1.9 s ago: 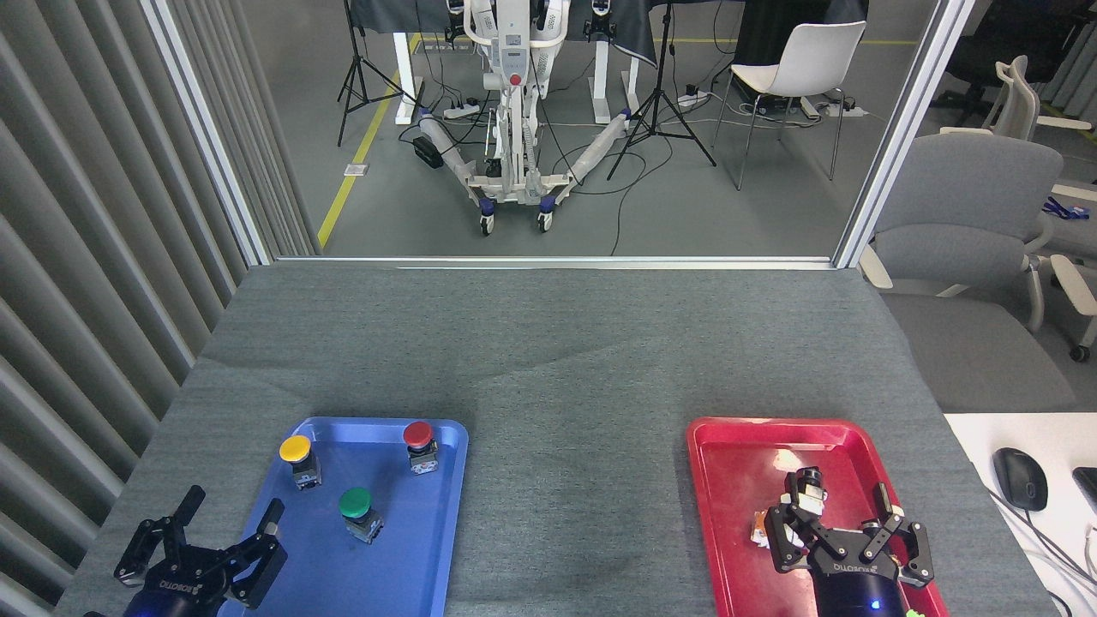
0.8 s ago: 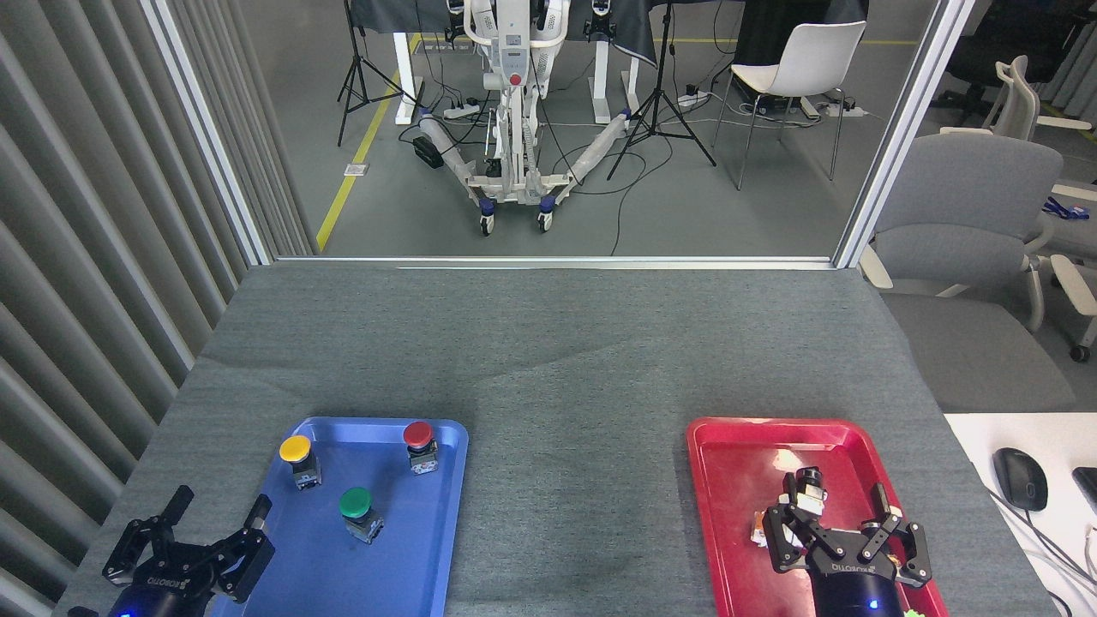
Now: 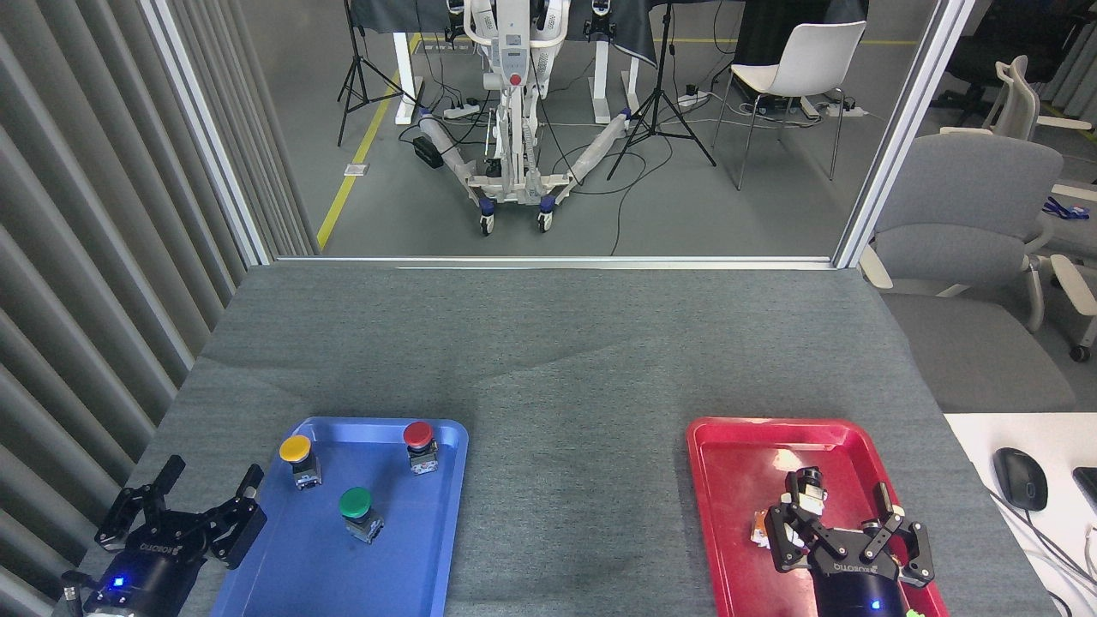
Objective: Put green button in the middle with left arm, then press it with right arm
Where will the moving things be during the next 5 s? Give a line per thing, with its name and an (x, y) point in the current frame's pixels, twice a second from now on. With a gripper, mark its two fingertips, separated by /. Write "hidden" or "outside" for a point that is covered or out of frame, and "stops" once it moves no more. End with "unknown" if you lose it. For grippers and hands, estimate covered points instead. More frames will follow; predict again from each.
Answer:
green push button: (360, 514) (360, 514) (360, 514) (360, 514) (360, 514) (360, 514) (360, 514) (360, 514) (365, 517) (424, 477) (536, 477)
robot's left gripper: (181, 450)/(253, 458) (177, 435)/(249, 443) (172, 430)/(245, 438) (178, 441)/(249, 451) (184, 444)/(254, 455) (241, 507)/(306, 523) (313, 501)/(373, 522) (326, 493)/(383, 511) (364, 496)/(373, 500) (405, 449)/(405, 449) (560, 459)/(561, 459)

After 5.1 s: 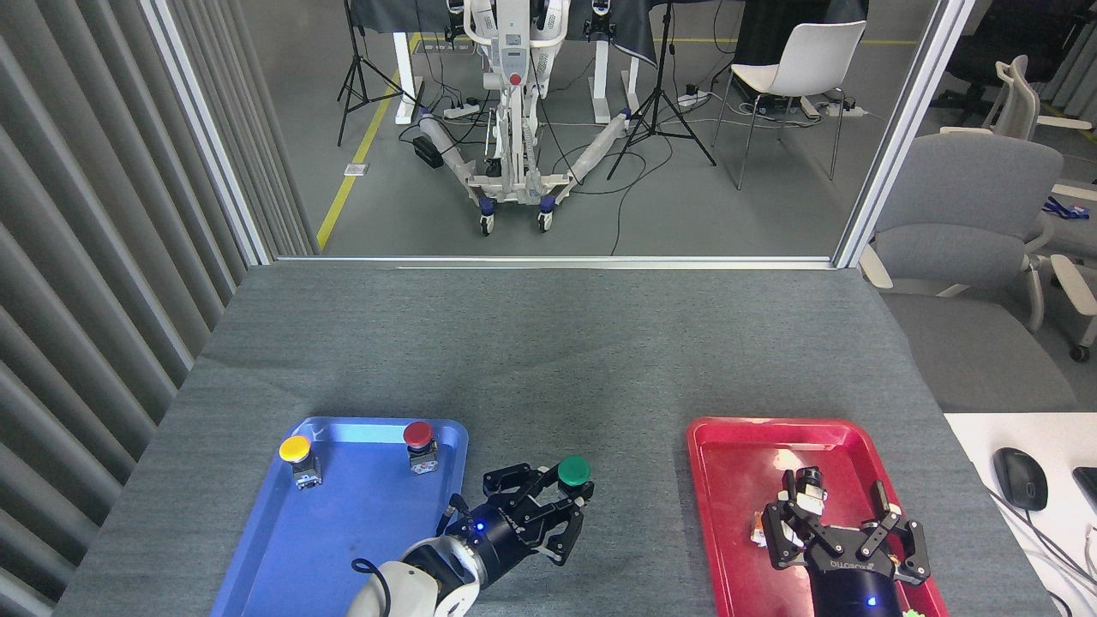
green push button: (573, 483) (600, 497) (596, 506) (596, 519) stops
robot's left gripper: (584, 467)/(585, 468) (604, 476)/(615, 485) (574, 472)/(624, 513) (565, 459)/(616, 504) (350, 431)/(415, 454) (220, 456)/(293, 463) (205, 470)/(281, 477) (214, 503)/(291, 512) (224, 489)/(299, 499) (226, 476)/(300, 486) (238, 469)/(312, 481)
robot's right gripper: (873, 480)/(791, 472) (871, 480)/(790, 472) (873, 479)/(792, 472) (875, 478)/(794, 470) (874, 478)/(793, 470) (875, 478)/(794, 471) (873, 477)/(792, 471) (720, 461)/(720, 461) (601, 465)/(601, 465) (600, 497)/(600, 497) (610, 492)/(602, 493)

